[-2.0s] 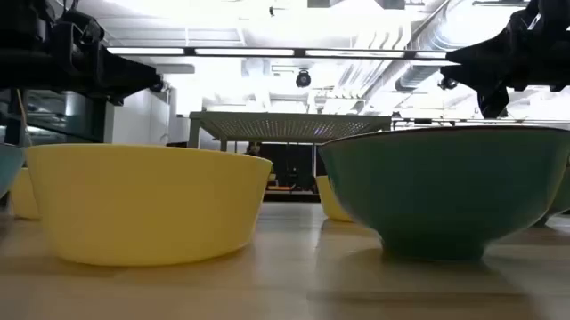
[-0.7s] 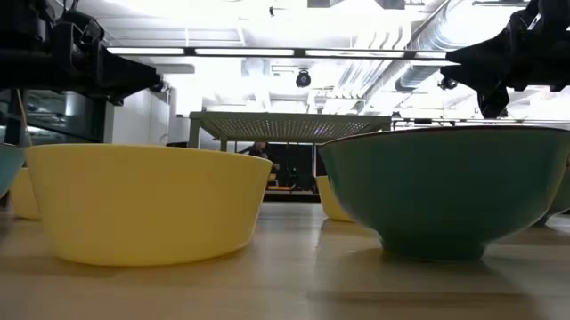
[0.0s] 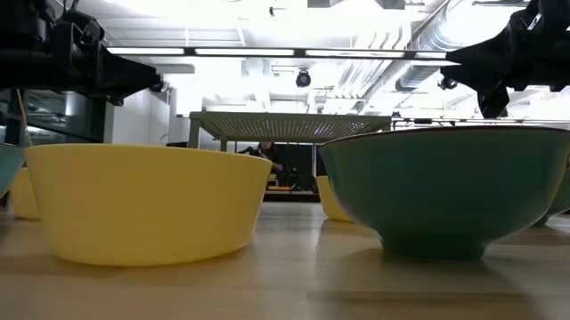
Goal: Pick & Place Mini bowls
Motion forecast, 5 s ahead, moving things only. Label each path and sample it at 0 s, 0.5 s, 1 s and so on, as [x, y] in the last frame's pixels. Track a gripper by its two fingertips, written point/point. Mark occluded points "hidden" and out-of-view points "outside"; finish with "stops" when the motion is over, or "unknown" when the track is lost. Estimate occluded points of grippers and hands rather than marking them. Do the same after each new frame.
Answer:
robot's right gripper: [445, 59]/[441, 70] [445, 59]/[441, 70] [445, 59]/[441, 70] [445, 59]/[441, 70] [445, 59]/[441, 70] [449, 58]/[444, 70] [450, 84]/[451, 93] [486, 133]/[492, 137] [503, 151]/[511, 155] [505, 174]/[512, 175] [499, 189]/[505, 188]

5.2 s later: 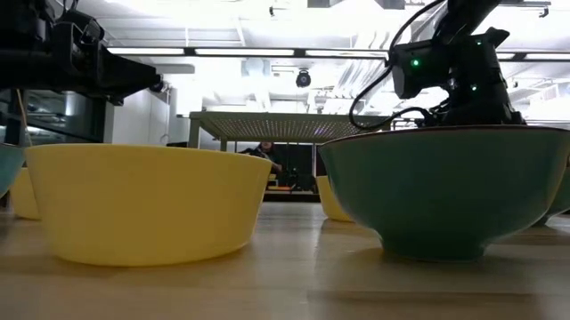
green ceramic bowl: [522, 193] [515, 185] [484, 142] [452, 99] [404, 65] [366, 68] [350, 82] [342, 94] [336, 101] stops
robot's right gripper: [503, 190]/[507, 190] [509, 185]/[509, 185] [507, 162]/[507, 162] [470, 107]/[470, 108] [417, 65]/[417, 65] [377, 71]/[378, 71] [370, 88]/[370, 89] [357, 103]/[357, 103] [354, 106]/[355, 106] stops

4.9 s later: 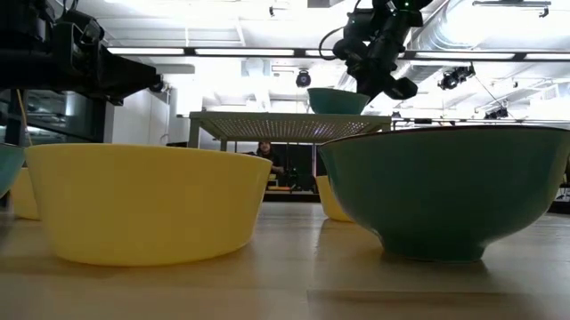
robot's right gripper: [357, 107]/[358, 108] [358, 109]/[360, 110] [353, 106]/[360, 111] [348, 103]/[356, 109] [346, 102]/[354, 109] [351, 101]/[358, 107] [383, 76]/[385, 83] [448, 43]/[443, 53] [536, 69]/[523, 83] outside outside

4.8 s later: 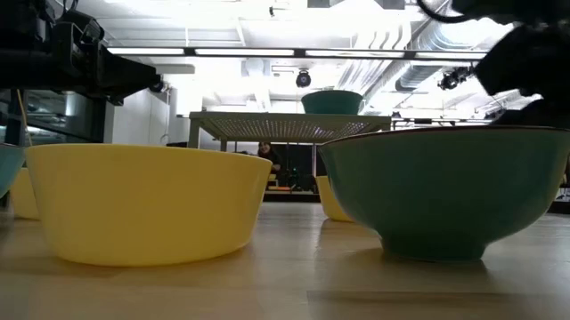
yellow plastic bowl: hidden hidden hidden hidden hidden [340, 13] [280, 23] [254, 55] [256, 73] [256, 87] [253, 96]
robot's left gripper: [160, 81]/[156, 75] [160, 81]/[156, 75] [160, 81]/[156, 75] [160, 81]/[156, 75] [160, 81]/[156, 75] [160, 81]/[156, 75] [160, 81]/[156, 75] [160, 81]/[156, 75] [160, 82]/[156, 76] [158, 99]/[154, 93] [158, 98]/[154, 93]
robot's right gripper: outside outside outside outside [488, 87]/[488, 87] [363, 35]/[363, 35] [289, 40]/[289, 40] [273, 63]/[273, 63] [279, 77]/[279, 77] [281, 91]/[281, 91] [277, 95]/[277, 95]

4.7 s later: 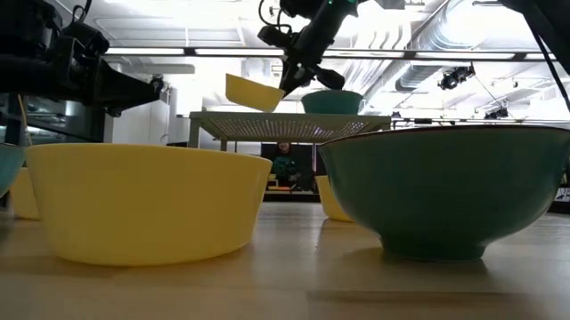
yellow plastic bowl: [254, 93] [253, 98] [252, 103] stops
yellow plastic bowl: [368, 198] [368, 198] [368, 198] [368, 198] [368, 198] [368, 198] [368, 198] [368, 198] [368, 198] [365, 191] [352, 153]
robot's right gripper: [279, 95]/[279, 95] [276, 94]/[278, 96] [274, 93]/[280, 97] [277, 71]/[283, 76] [298, 45]/[301, 51] [374, 46]/[369, 52] [424, 113]/[402, 114] [437, 187]/[412, 184] [427, 190]/[403, 186] [422, 196]/[403, 193] [414, 185]/[413, 185]

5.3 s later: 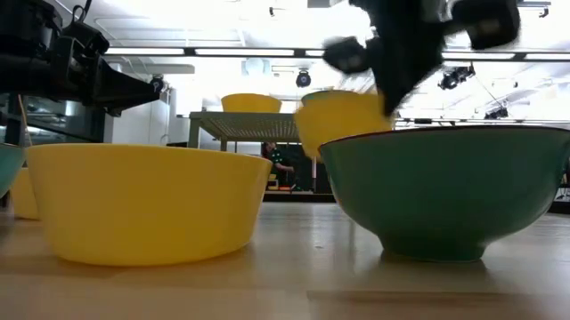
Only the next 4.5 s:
yellow plastic bowl: [345, 130] [305, 96] [266, 63] [250, 63] [249, 85] [254, 91] [254, 92] [254, 95] [253, 99] [253, 102]
robot's right gripper: [385, 109]/[385, 109] [300, 36]/[300, 36] [260, 40]/[260, 40] [254, 67]/[254, 67] [250, 84]/[250, 84] [258, 89]/[258, 89] [257, 89]/[257, 89] [256, 88]/[255, 87] [254, 83]/[254, 82] [259, 59]/[258, 61]

